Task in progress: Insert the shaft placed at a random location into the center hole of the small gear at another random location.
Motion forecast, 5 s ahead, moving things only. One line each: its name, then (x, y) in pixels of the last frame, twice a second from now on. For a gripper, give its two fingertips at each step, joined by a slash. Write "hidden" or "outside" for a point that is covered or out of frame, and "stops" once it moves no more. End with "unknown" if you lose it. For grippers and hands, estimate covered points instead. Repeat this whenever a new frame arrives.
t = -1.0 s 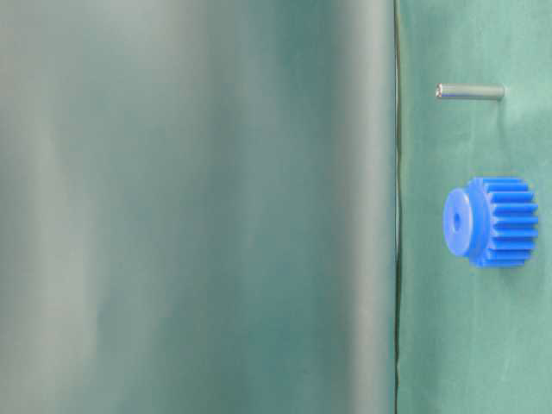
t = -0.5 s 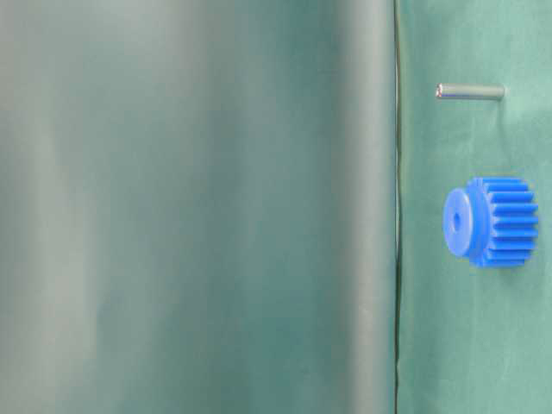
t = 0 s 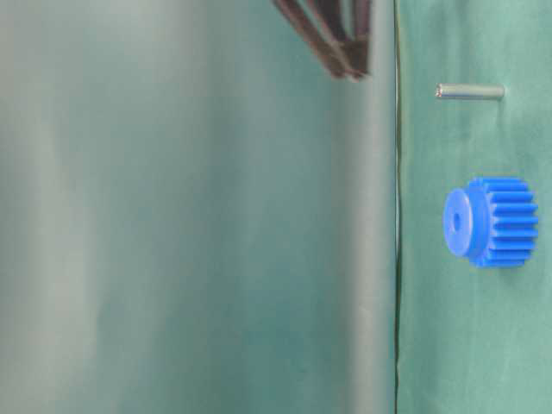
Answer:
silver metal shaft: (470, 91) (470, 91) (468, 91) (437, 94) (398, 106) (397, 176) (397, 219) (416, 217) (404, 219) (413, 221) (438, 223)
black robot gripper: (360, 77)/(340, 75) (450, 108)/(426, 101) (446, 108)/(435, 105) (411, 110)/(402, 107) (373, 124)/(365, 121) (371, 196)/(363, 192) (371, 239)/(364, 235) (390, 240)/(382, 236) (378, 241)/(370, 237) (386, 243)/(379, 239) (412, 246)/(404, 241)

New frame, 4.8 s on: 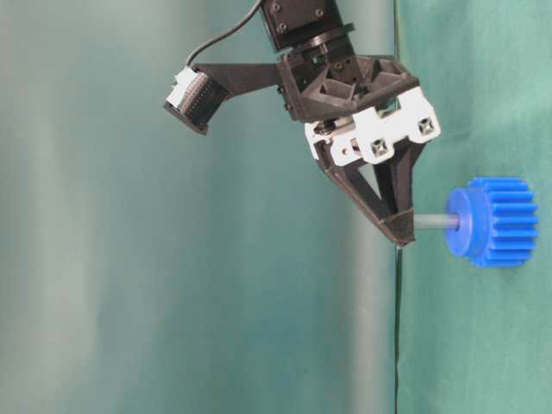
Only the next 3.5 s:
silver metal shaft: (431, 222) (453, 226) (471, 229) (476, 229) stops
black robot gripper: (405, 244)/(398, 240) (428, 250)/(420, 245) (446, 253)/(438, 248) (449, 253)/(442, 248) (429, 257)/(403, 242) (321, 242)/(312, 236) (294, 125)/(285, 126) (281, 36)/(272, 42)

